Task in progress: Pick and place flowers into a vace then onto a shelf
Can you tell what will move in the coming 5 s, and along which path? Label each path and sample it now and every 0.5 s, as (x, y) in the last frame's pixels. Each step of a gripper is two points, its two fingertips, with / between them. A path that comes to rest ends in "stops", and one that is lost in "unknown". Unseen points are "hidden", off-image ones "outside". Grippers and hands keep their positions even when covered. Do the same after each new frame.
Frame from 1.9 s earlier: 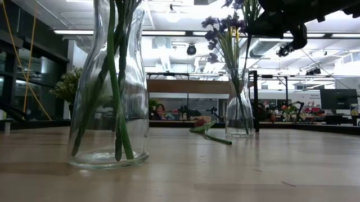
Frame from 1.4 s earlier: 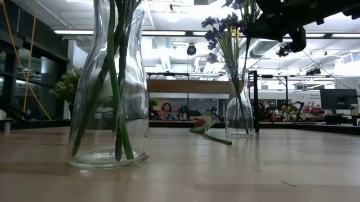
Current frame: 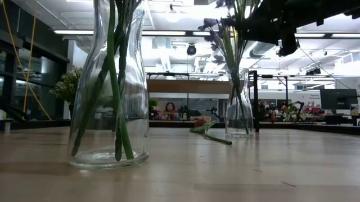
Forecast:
blue flower bunch: (244, 24) (247, 32) (250, 39) (252, 44) stops
robot's left gripper: outside outside outside outside outside outside outside outside outside (129, 24)/(138, 20) (152, 59)/(162, 55)
robot's right gripper: (235, 29)/(239, 37) (244, 25)/(246, 36) (252, 31)/(253, 42) (259, 33)/(259, 46) (278, 36)/(274, 49) (310, 19)/(298, 41) outside outside outside outside outside

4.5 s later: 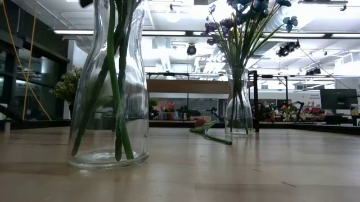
robot's left gripper: (129, 24)/(138, 20) (152, 59)/(162, 55) (164, 85)/(174, 81) (161, 89)/(170, 86) (164, 104)/(174, 100) (178, 115)/(189, 109) (183, 117)/(193, 111) (185, 117)/(195, 111) (191, 114)/(201, 107) (189, 122)/(200, 116) (195, 134)/(206, 127)

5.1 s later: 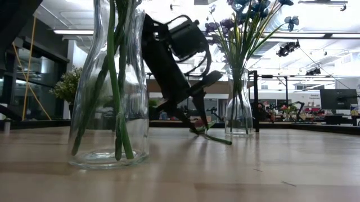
red rose with green stem: (207, 131) (207, 131) (204, 130) (204, 130) (204, 130) (196, 121) (186, 110) (178, 99) (174, 89) (171, 80) (173, 72)
robot's left gripper: (196, 136)/(207, 129) (198, 137)/(209, 130) (198, 137)/(205, 133) (199, 137)/(204, 134) (199, 137)/(202, 136) (194, 135)/(196, 134) (182, 111)/(184, 110) (175, 95)/(177, 94) (164, 95)/(167, 94) (164, 78)/(166, 77) (168, 71)/(170, 70)

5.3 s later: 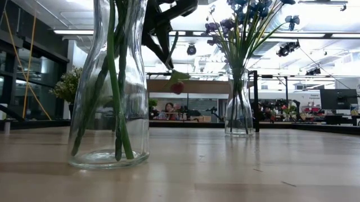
red rose with green stem: (175, 69) (178, 56) (177, 42) (175, 25) (169, 3) hidden hidden hidden hidden hidden hidden
robot's left gripper: (171, 68)/(173, 67) (176, 53)/(178, 52) (180, 46)/(182, 45) (169, 23)/(171, 22) outside outside outside outside outside outside outside

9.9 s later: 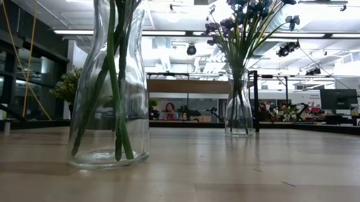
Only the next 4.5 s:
red rose with green stem: hidden hidden (224, 5) (222, 8) (220, 12) (218, 16) (216, 20) (214, 24) (215, 27) (217, 30)
robot's left gripper: outside outside outside outside (134, 10)/(140, 9) (129, 14)/(136, 14) stops
robot's right gripper: outside outside outside outside outside outside outside outside (192, 1)/(192, 1) (197, 7)/(197, 7)

